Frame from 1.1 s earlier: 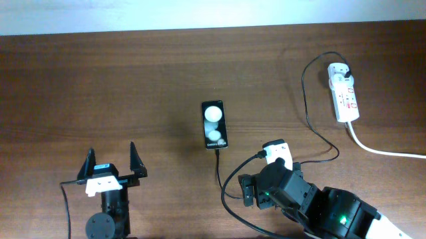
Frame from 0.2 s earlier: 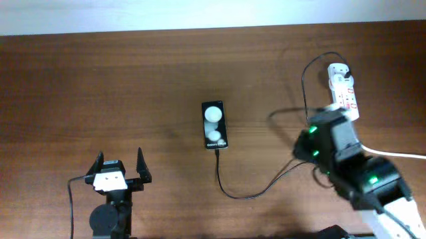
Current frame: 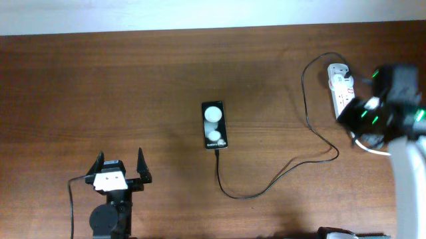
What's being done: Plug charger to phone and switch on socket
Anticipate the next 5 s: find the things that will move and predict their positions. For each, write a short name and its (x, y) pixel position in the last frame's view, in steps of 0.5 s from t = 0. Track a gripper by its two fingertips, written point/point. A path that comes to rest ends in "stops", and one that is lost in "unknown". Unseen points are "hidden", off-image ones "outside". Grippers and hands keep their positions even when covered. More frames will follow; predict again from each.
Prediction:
robot's right gripper: (347, 123)/(347, 123) (367, 84)/(367, 84) (353, 85)/(354, 85) (349, 89)/(349, 89) (341, 67)/(341, 67) (303, 102)/(348, 105) (323, 116)/(371, 119) (359, 140)/(412, 148) (321, 149)/(360, 151) (321, 156)/(357, 152) (305, 157)/(338, 154)

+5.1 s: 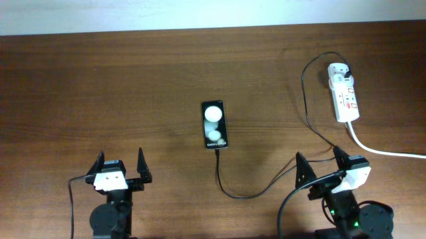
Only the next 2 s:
robot's right gripper: (299, 154)/(333, 149) (292, 145)/(327, 138) (305, 138)/(344, 131) (299, 145)/(334, 141) (299, 145)/(335, 141)

